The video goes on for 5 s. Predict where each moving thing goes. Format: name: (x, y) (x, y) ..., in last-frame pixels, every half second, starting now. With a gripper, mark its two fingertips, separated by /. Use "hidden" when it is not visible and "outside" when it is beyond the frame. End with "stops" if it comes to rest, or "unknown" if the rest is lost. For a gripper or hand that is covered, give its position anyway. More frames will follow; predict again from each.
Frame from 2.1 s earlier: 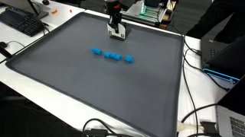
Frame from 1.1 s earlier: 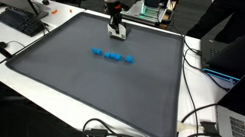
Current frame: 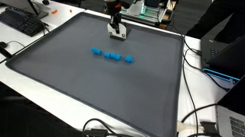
gripper: (118, 33)/(118, 33) (118, 33)/(118, 33) (118, 33)/(118, 33) (119, 31)/(117, 35) (116, 25)/(112, 33) (113, 21)/(110, 28) (110, 14)/(107, 20) (108, 4)/(108, 10) outside/(111, 5) outside/(114, 6) (101, 1)/(118, 8)

